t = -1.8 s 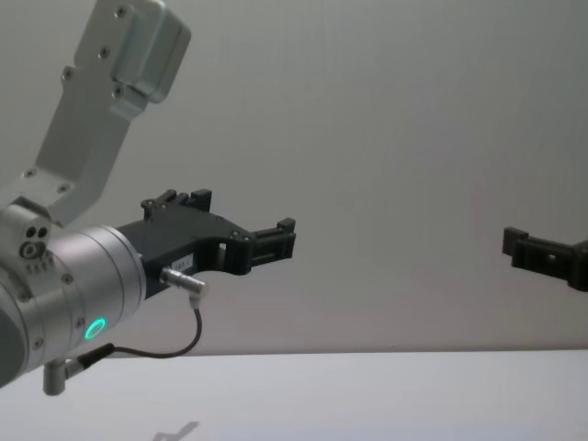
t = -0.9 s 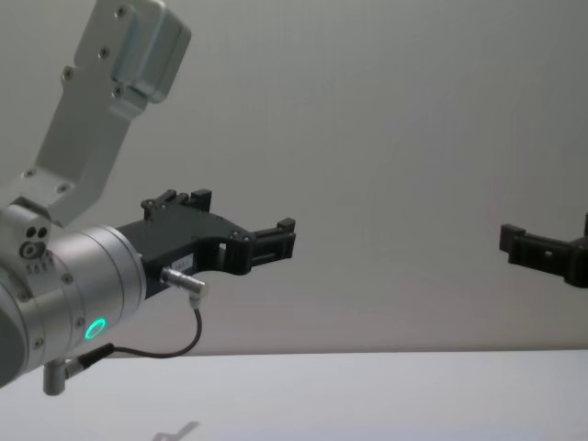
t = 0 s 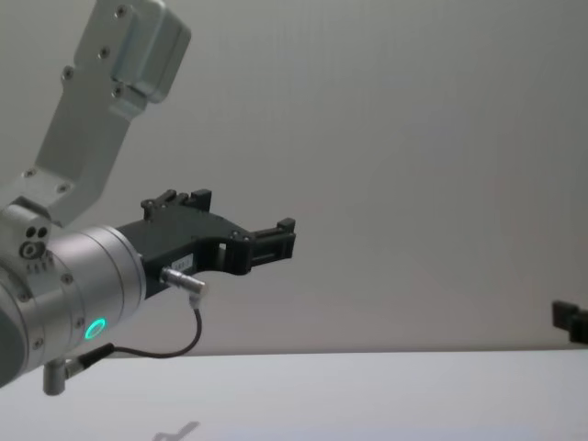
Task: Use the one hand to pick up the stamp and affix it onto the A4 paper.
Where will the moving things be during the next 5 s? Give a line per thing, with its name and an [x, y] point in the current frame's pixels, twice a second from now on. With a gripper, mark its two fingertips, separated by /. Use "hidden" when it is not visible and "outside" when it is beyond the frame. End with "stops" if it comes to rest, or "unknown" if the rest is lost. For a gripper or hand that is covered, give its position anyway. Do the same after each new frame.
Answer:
right gripper: [558, 313]/[586, 300] outside outside outside outside outside outside outside outside outside [585, 423]/[586, 415]

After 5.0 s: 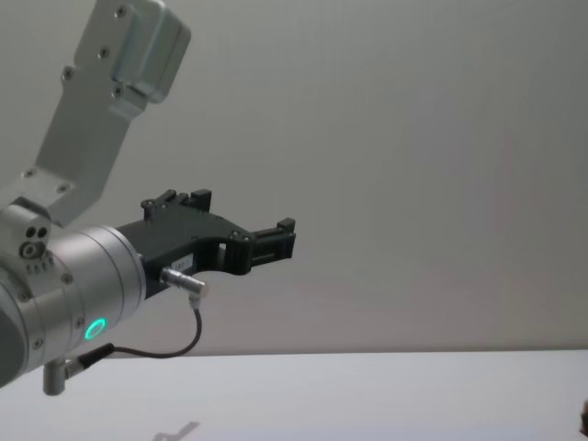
brown wooden stamp: [586, 423] [549, 378] [509, 410] hidden hidden hidden hidden hidden hidden hidden [516, 365]
right gripper: [585, 423]/[586, 415] [529, 370]/[558, 365] [485, 404]/[515, 396] outside outside outside outside outside outside outside [496, 358]/[524, 349]

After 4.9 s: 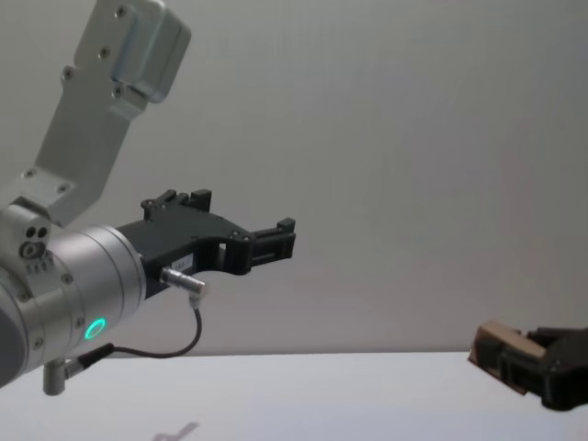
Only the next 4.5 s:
brown wooden stamp: [506, 357] [556, 394] [586, 416] hidden hidden hidden hidden hidden hidden hidden
right gripper: [483, 349]/[514, 341] [549, 392]/[560, 383] [586, 417]/[586, 409] outside outside outside outside [571, 413]/[586, 400] [571, 395]/[586, 382] [570, 367]/[586, 354]

